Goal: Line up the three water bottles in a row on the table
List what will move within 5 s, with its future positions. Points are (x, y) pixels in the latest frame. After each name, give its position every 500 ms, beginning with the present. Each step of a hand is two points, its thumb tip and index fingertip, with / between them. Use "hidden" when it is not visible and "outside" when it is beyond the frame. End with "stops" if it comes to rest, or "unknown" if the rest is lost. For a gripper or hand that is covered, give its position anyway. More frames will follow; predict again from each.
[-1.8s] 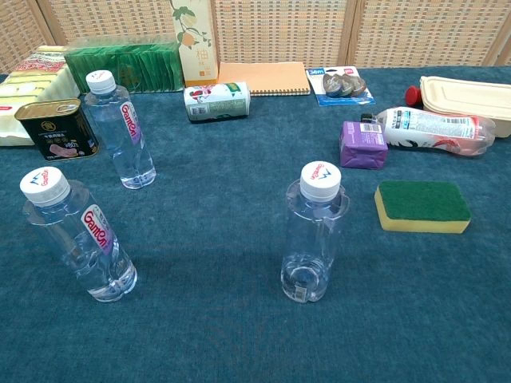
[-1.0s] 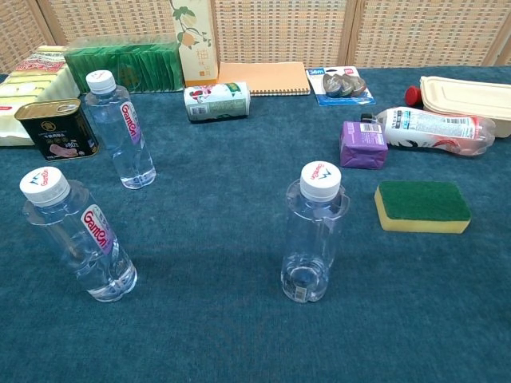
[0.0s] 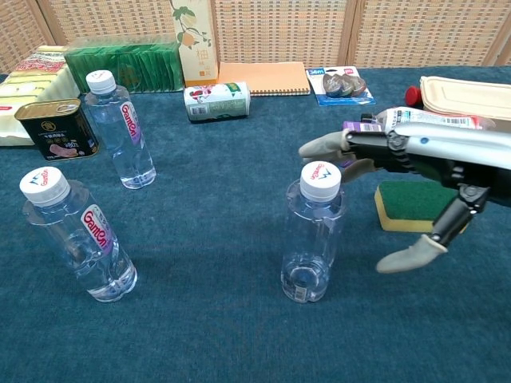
clear water bottle with white cap: (313, 233) (313, 233) (344, 235) (361, 221) (334, 158) (305, 118) (302, 133) (317, 144) (328, 141) stops
right robot hand: (378, 268)/(300, 152) (315, 284)/(250, 189) (302, 224)/(289, 202) (303, 187)/(300, 182) (274, 121)/(274, 116) (248, 83)/(249, 77) (248, 108)/(240, 90) (265, 128)/(242, 79) (295, 94)/(296, 39) outside outside

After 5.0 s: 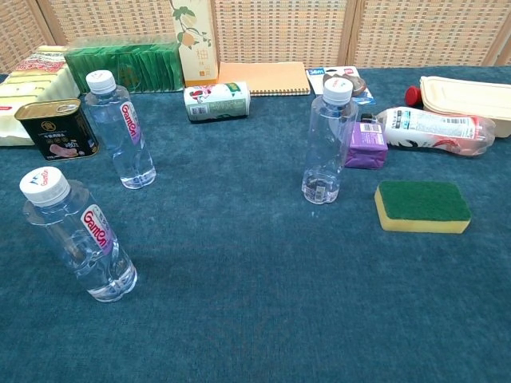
clear water bottle with white cap: (79, 235) (79, 235) (79, 235) (81, 235) (77, 205) (155, 139) (219, 121) (247, 134) (254, 144) (245, 148) (245, 148)
left robot hand: outside (0, 251)/(24, 140) (35, 273)/(89, 151) (101, 273)/(133, 165) (114, 214)/(125, 211) (189, 143)/(191, 135) (249, 122)/(247, 113) (276, 135)/(274, 125) (286, 156)/(287, 102) (278, 140)/(265, 60) outside

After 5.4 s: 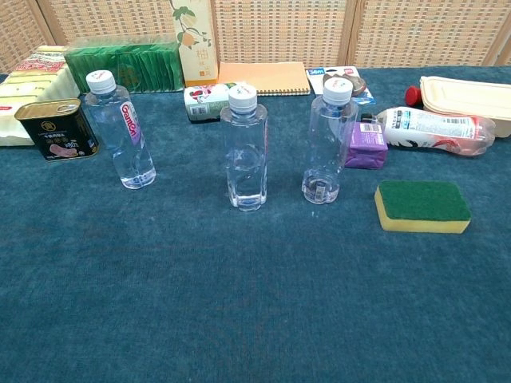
clear water bottle with white cap: (121, 130) (121, 130) (121, 130) (120, 134) (123, 139) (139, 146) (156, 154) (157, 153) (156, 154) (144, 154) (141, 154)
left robot hand: outside (58, 64)/(46, 21) (101, 128)/(85, 67) (135, 143)/(126, 109) (147, 144)/(151, 133) (164, 156)/(170, 143) (181, 165)/(186, 151) (181, 164)/(188, 146) (180, 171)/(190, 125) (171, 191)/(167, 111) (134, 177)/(127, 90)

